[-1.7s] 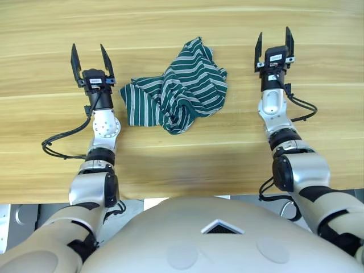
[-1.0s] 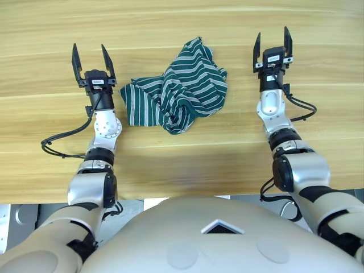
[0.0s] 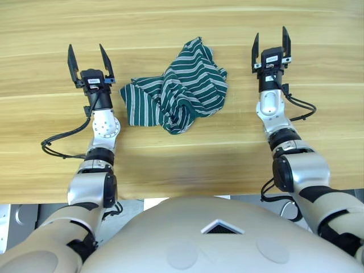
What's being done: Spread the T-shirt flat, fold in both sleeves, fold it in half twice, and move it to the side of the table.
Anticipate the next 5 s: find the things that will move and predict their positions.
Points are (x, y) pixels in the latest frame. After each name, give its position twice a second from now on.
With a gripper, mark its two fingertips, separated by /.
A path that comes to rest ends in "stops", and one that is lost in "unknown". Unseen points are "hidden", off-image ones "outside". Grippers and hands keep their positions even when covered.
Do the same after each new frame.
green and white striped T-shirt: (179, 92) (179, 92) (179, 92) (179, 92) (166, 93) (150, 93) stops
left gripper: (71, 44)/(100, 43) (101, 54)/(128, 65) (138, 62)/(157, 82) (148, 84)/(157, 105) (123, 66)/(137, 87) (107, 47)/(126, 72) (138, 118)/(143, 136) (135, 117)/(138, 130) (131, 123)/(131, 127) (138, 122)/(137, 126) (140, 120)/(139, 124)
right gripper: (258, 32)/(283, 26) (259, 48)/(285, 35) (241, 85)/(256, 69) (230, 102)/(238, 85) (219, 104)/(227, 87) (203, 117)/(206, 100) (195, 129)/(193, 113) (186, 121)/(183, 105) (191, 117)/(189, 103) (192, 115)/(190, 100) (184, 113)/(182, 103)

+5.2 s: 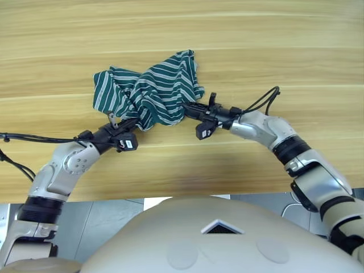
green and white striped T-shirt: (152, 93) (165, 70) (178, 48) (191, 26) (190, 44) (189, 62) (188, 70) (189, 71) (191, 73) (192, 74) (186, 76)
left gripper: (139, 119)/(139, 124) outside outside outside outside (141, 106)/(142, 113) (138, 122)/(143, 132) (106, 85)/(123, 98) (114, 78)/(126, 91) (125, 78)/(132, 90) (117, 79)/(122, 92)
right gripper: (183, 110)/(182, 105) outside outside outside outside (255, 105)/(257, 100) (257, 113)/(264, 102) (233, 114)/(240, 101) (228, 117)/(234, 104) stops

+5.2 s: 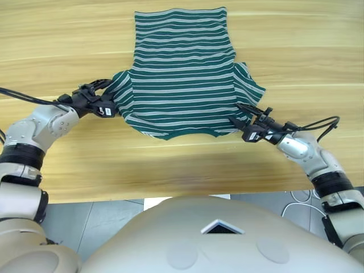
green and white striped T-shirt: (184, 77) (186, 76) (185, 77) (184, 78) (180, 83) stops
left gripper: (113, 81)/(117, 93) (102, 61)/(111, 75) (65, 26)/(84, 40) (40, 15)/(62, 25) (51, 25)/(72, 35) (63, 65)/(79, 78) (107, 107)/(113, 119) (106, 99)/(112, 112) (106, 93)/(110, 105) (107, 94)/(109, 100) (113, 92)/(115, 97)
right gripper: (229, 117)/(235, 104) (223, 109)/(230, 95) (185, 101)/(191, 85) (131, 113)/(130, 99) (128, 120)/(128, 110) (166, 58)/(179, 39) (209, 25)/(228, 7) (211, 29)/(229, 12) (213, 33)/(230, 16) (213, 34)/(230, 17) (215, 36)/(232, 19)

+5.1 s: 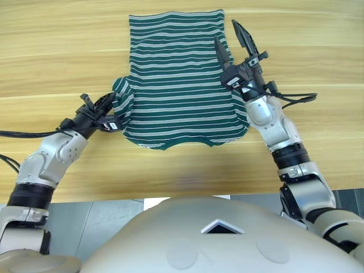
green and white striped T-shirt: (183, 82) (184, 82) (187, 81) stops
left gripper: (115, 92)/(116, 96) (130, 85)/(131, 89) (150, 87)/(151, 91) (168, 95)/(169, 107) (123, 42)/(138, 60) (131, 49)/(142, 66) (150, 62)/(156, 78) (148, 31)/(162, 52) (150, 32)/(164, 53) (147, 35)/(162, 55) (144, 40)/(159, 59)
right gripper: (216, 36)/(233, 20) (214, 38)/(231, 22) (212, 39)/(229, 24) (218, 39)/(235, 23) (251, 34)/(272, 19) (264, 69)/(277, 55) (267, 104)/(272, 92) (258, 98)/(261, 87) (256, 91)/(257, 85) (253, 89)/(254, 85) (252, 79)/(253, 75)

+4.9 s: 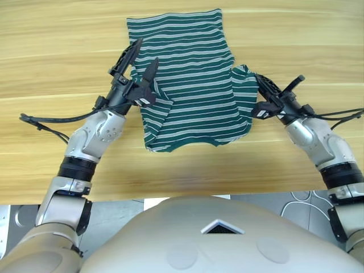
green and white striped T-shirt: (189, 80) (186, 80) (184, 79) (184, 79) (184, 80) (184, 81) (184, 81) (183, 80) (185, 92) (185, 83) (184, 65)
left gripper: (142, 38)/(158, 57) (149, 47)/(163, 66) (155, 57)/(165, 75) (137, 92)/(145, 109) (136, 118)/(140, 138) (151, 126)/(150, 145) (155, 133)/(153, 142) (154, 135)/(152, 138) (154, 146)/(153, 151) (144, 103)/(145, 108) (135, 46)/(138, 51)
right gripper: (254, 78)/(255, 74) (234, 90)/(235, 85) (220, 102)/(223, 92) (246, 103)/(254, 88) (255, 116)/(260, 102) (244, 132)/(245, 118) (240, 130)/(240, 120) (237, 130)/(237, 125) (236, 147)/(235, 142) (235, 113)/(236, 108) (234, 46)/(235, 41)

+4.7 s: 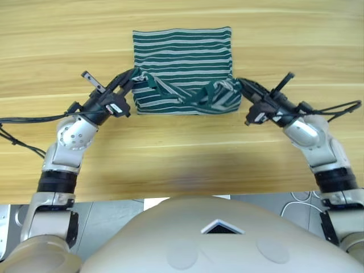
green and white striped T-shirt: (184, 72) (184, 61) (183, 58) (182, 59) (191, 79) (197, 94) (198, 94) (199, 95) (199, 106) (205, 104) (206, 104)
left gripper: (136, 68)/(138, 74) (134, 31)/(137, 35) (134, 23)/(137, 27) (125, 25)/(136, 36) (104, 18)/(119, 28) (100, 7)/(115, 17) (111, 15)/(127, 24) (123, 19)/(138, 28) (138, 7)/(151, 19) (135, 38)/(145, 54) (153, 105)/(155, 119)
right gripper: (236, 84)/(237, 78) (232, 22)/(234, 16) (224, 14)/(226, 9) (205, 20)/(215, 1) (218, 67)/(228, 48) (224, 94)/(237, 76) (190, 104)/(196, 88) (166, 116)/(167, 103) (181, 138)/(179, 127) (222, 110)/(231, 91) (236, 132)/(240, 115)

